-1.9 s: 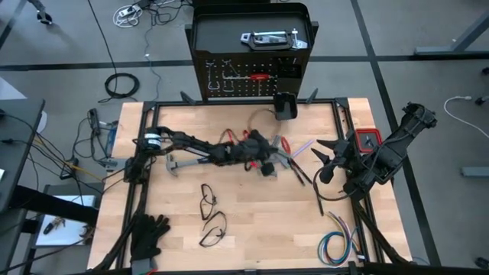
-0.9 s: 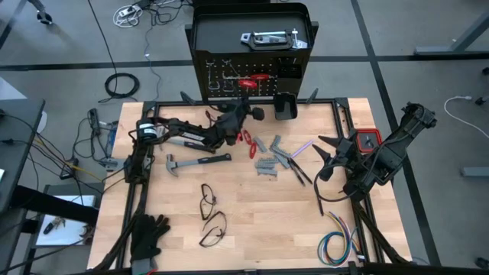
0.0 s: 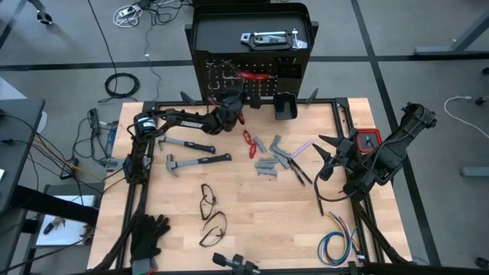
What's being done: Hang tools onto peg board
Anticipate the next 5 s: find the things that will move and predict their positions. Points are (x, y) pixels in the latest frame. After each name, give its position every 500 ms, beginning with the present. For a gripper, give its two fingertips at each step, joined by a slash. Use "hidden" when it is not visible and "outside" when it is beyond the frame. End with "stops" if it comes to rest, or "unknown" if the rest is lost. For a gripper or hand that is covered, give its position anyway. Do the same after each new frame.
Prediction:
cluster of gray plastic strips: (267, 167) (267, 167) (267, 167) (267, 167) (267, 167) (267, 170) (267, 177) (267, 182) stops
robot's left gripper: (243, 84)/(243, 84) (242, 85)/(245, 86) (243, 96)/(252, 100) (260, 140)/(261, 149) (259, 149)/(259, 158) (256, 150)/(257, 157) (250, 165)/(250, 165) (258, 157)/(258, 157) (256, 149)/(256, 149) (253, 151)/(253, 151) (254, 155)/(254, 155)
robot's right gripper: (314, 145)/(320, 137) (314, 145)/(319, 137) (313, 145)/(319, 137) (312, 148)/(317, 140) (288, 151)/(293, 142) (280, 151)/(284, 142) (279, 151)/(282, 142) (275, 149)/(279, 141) (274, 152)/(277, 143) (271, 153)/(272, 145) (270, 151)/(269, 145)

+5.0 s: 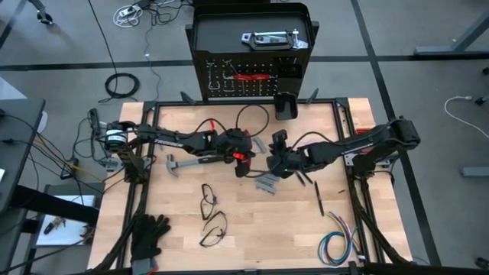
red T-handle hex key: hidden hidden hidden hidden (253, 143) (253, 143) (252, 143) (252, 137) (249, 132) stops
robot's left gripper: (254, 155)/(254, 155) (255, 156)/(255, 156) (254, 145)/(256, 150) (252, 141)/(255, 150) (250, 144)/(253, 153) (245, 146)/(248, 154) (239, 146)/(243, 154) (239, 146)/(243, 154) (242, 144)/(246, 151) (246, 133)/(249, 141) (253, 131)/(255, 135)
robot's right gripper: (270, 151)/(269, 145) (267, 146)/(267, 145) (271, 148)/(271, 148) (275, 155)/(275, 154) (271, 149)/(271, 142) (265, 145)/(264, 138) (270, 141)/(269, 135) (270, 139)/(270, 139) (262, 139)/(262, 139) (251, 143)/(251, 143) (250, 142)/(250, 142)

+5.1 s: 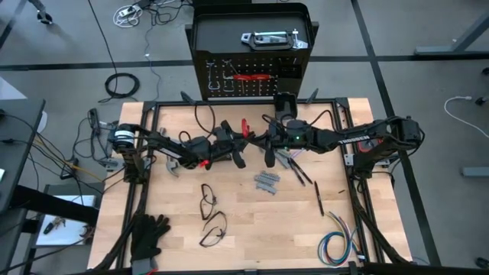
red T-handle hex key: (246, 129) (246, 127) (243, 115) (244, 97) (250, 93) (251, 84) (251, 80) stops
robot's left gripper: (254, 132)/(254, 133) (253, 131)/(253, 131) (248, 120)/(248, 120) (248, 100)/(248, 100) (254, 96)/(254, 96) (249, 88)/(249, 88) (248, 86)/(248, 86) (247, 85)/(248, 85) (247, 87)/(253, 90) (248, 105)/(255, 111) (247, 134)/(248, 142)
robot's right gripper: (250, 141)/(250, 141) (252, 145)/(254, 139) (259, 155)/(264, 145) (260, 152)/(264, 142) (260, 153)/(264, 143) (261, 152)/(265, 142) (261, 153)/(264, 143) (261, 154)/(264, 144) (262, 154)/(265, 144) (264, 157)/(267, 148) (267, 159)/(269, 149)

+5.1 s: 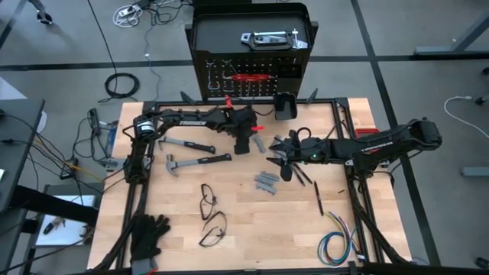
gray plastic strip: (260, 144) (260, 145) (260, 145) (260, 151) (259, 153) (259, 154) stops
robot's left gripper: (247, 133)/(248, 140) (245, 128)/(248, 135) (242, 134)/(245, 140) (245, 146)/(245, 150) (249, 142)/(249, 146) (244, 147)/(244, 148) (253, 139)/(253, 139) (257, 143)/(257, 143) (263, 151)/(263, 151) (267, 148)/(267, 148) (271, 150)/(271, 150)
robot's right gripper: (267, 159)/(269, 149) (267, 159)/(269, 148) (266, 159)/(269, 149) (267, 159)/(269, 149) (267, 160)/(269, 150) (267, 160)/(269, 150) (269, 159)/(272, 149) (276, 152)/(280, 142) (276, 154)/(277, 147) (276, 155)/(277, 148) (276, 152)/(277, 151)

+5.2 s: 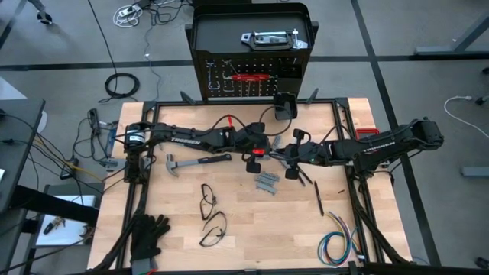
red T-handle hex key: hidden hidden (271, 124) (269, 122) (266, 120) (265, 120) (262, 120) (260, 119) (256, 115) (250, 105) (245, 95)
robot's left gripper: (270, 150)/(270, 150) (266, 136)/(266, 141) (272, 151)/(273, 156) (265, 130)/(267, 133) (271, 133)/(272, 135) (274, 127)/(275, 129) (278, 128)/(278, 128) (273, 126)/(273, 126) (258, 117)/(258, 117) (252, 109)/(252, 109) (247, 97)/(247, 97)
robot's right gripper: (277, 151)/(277, 151) (278, 148)/(278, 148) (283, 136)/(283, 136) (280, 133)/(280, 133) (278, 132)/(278, 132) (278, 132)/(278, 132) (275, 133)/(275, 133) (275, 136)/(279, 131) (274, 145)/(280, 137) stops

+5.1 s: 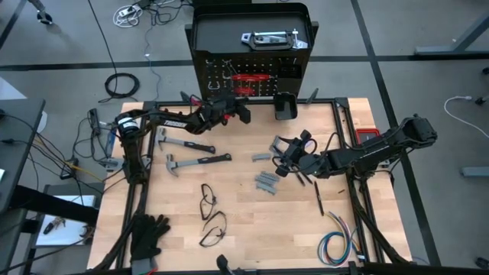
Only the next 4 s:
red T-handle hex key: (244, 93) (256, 89) (264, 85) (264, 80) stops
robot's left gripper: (249, 100)/(249, 100) (259, 95)/(259, 95) (268, 91)/(268, 91) (270, 87)/(270, 87) (267, 85)/(267, 85) (264, 86)/(269, 88) (260, 97)/(265, 101) (253, 133)/(255, 139) (256, 150)/(257, 157)

